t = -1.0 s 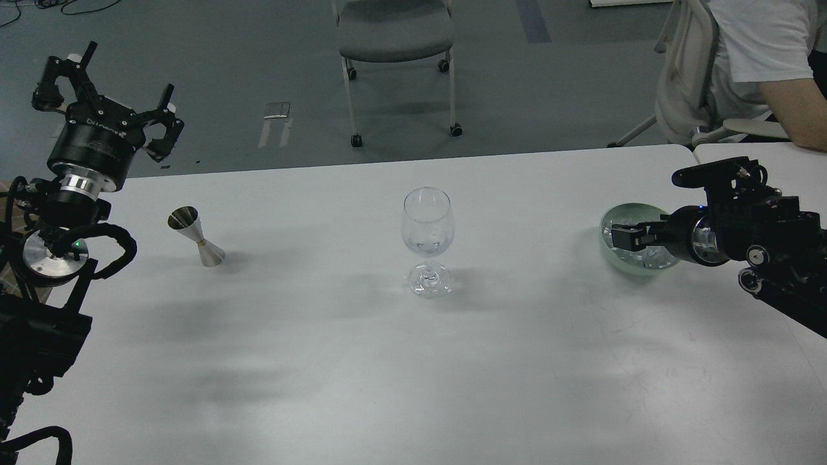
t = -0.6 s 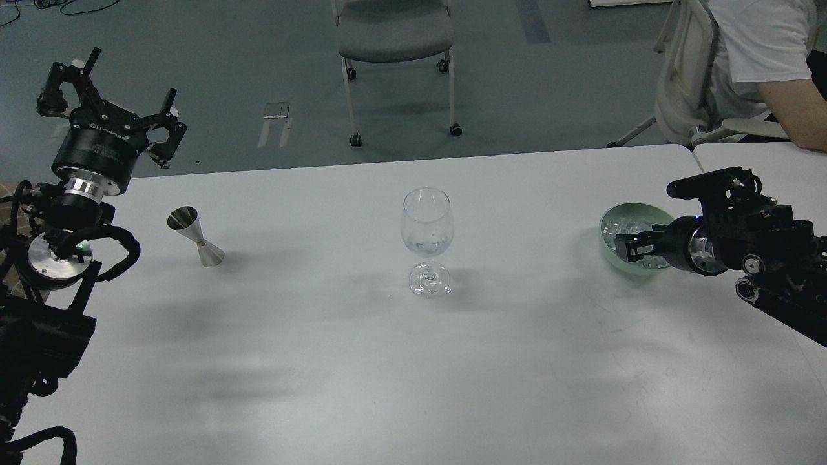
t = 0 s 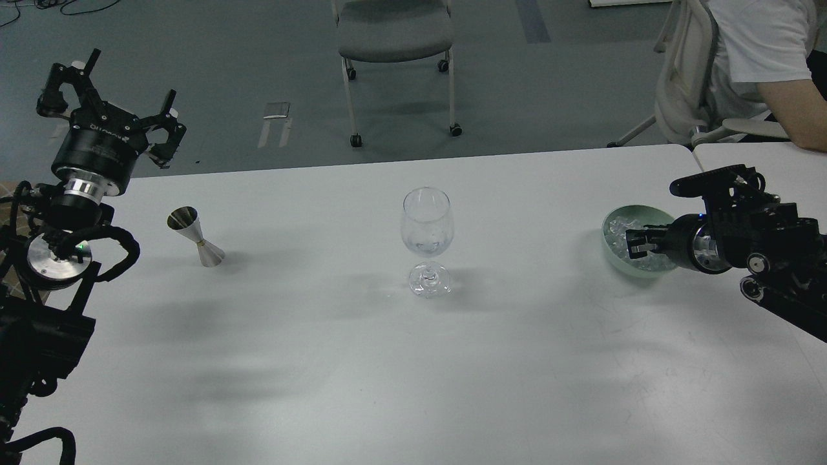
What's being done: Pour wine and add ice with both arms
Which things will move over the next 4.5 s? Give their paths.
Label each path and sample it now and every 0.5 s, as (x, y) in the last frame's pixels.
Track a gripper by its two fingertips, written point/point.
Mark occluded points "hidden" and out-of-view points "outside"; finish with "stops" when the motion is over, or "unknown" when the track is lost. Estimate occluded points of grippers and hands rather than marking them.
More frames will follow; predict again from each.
clear ice cube: (633, 245) (641, 198) (524, 96) (415, 149) (416, 171) (422, 186) (428, 233) (429, 240) stops
robot's right gripper: (636, 239)/(636, 239) (640, 182)/(641, 182) (515, 97)/(515, 97) (405, 149)/(405, 149) (403, 172)/(407, 170) (408, 183)/(417, 179) (410, 182)/(429, 172) (395, 147)/(447, 128) (391, 6)/(441, 30) outside

